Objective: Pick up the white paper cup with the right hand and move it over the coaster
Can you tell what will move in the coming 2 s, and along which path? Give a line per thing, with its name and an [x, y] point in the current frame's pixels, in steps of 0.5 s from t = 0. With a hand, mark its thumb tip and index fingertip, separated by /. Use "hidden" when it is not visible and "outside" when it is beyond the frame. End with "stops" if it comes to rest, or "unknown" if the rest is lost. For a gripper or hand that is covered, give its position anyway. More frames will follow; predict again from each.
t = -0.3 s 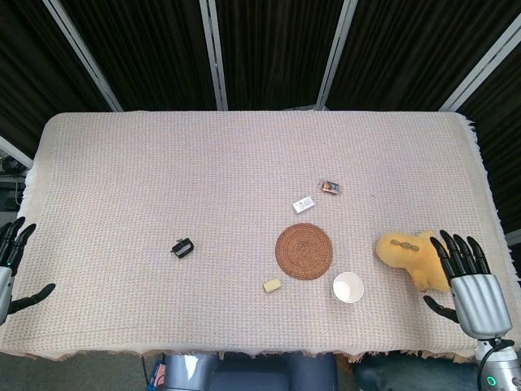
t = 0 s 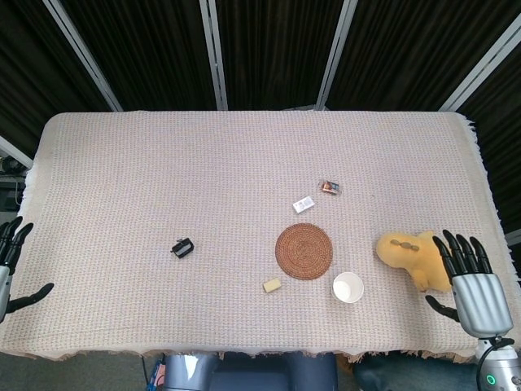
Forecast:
white paper cup: [348, 288] [348, 288] [348, 288] [334, 270] [323, 256]
right robot hand: [427, 296]/[434, 237] [386, 306]/[379, 251] [348, 309]/[331, 263] [334, 285]/[320, 247] [322, 266]/[312, 234]

